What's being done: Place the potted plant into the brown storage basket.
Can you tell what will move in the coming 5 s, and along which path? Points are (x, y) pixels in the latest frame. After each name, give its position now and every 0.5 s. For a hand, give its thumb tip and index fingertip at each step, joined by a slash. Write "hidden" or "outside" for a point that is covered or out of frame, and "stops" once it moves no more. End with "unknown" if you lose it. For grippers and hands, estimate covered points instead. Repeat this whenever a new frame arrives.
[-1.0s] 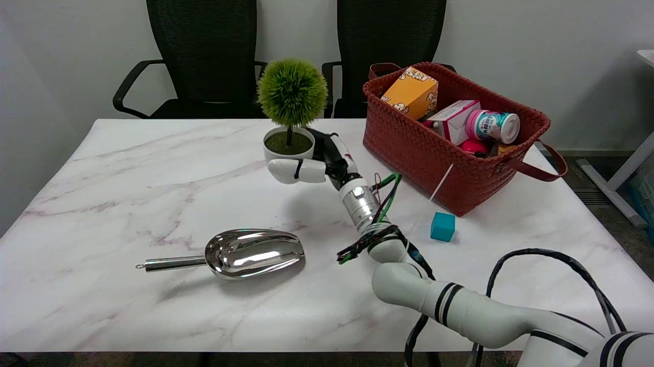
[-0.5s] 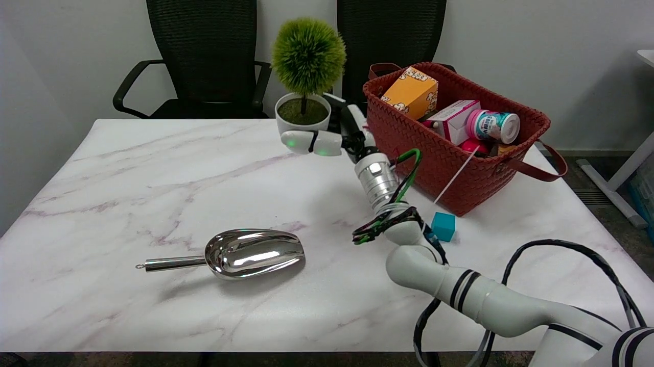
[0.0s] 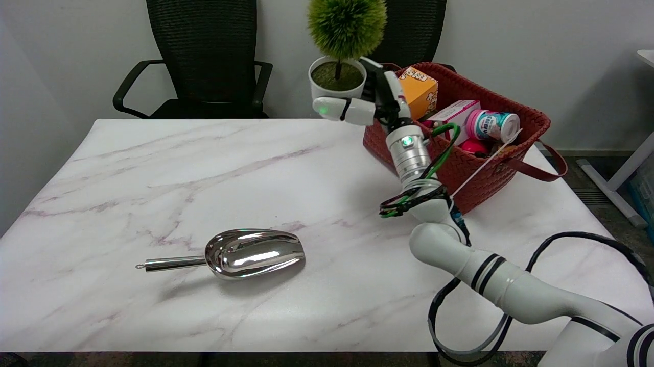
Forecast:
green plant in white pot: (344, 45) (385, 15) (430, 8) (457, 20) (460, 45) (450, 68) (447, 89) (448, 109) (449, 120) stops
white five-fingered robot hand: (316, 105)/(355, 59) (355, 71)/(403, 20) (400, 60)/(451, 5) (428, 71)/(474, 19) (438, 95)/(478, 48) (438, 113)/(480, 63) (437, 120)/(484, 63) (434, 119)/(491, 54) (436, 100)/(503, 37) (467, 49)/(547, 1) (452, 54)/(535, 0)

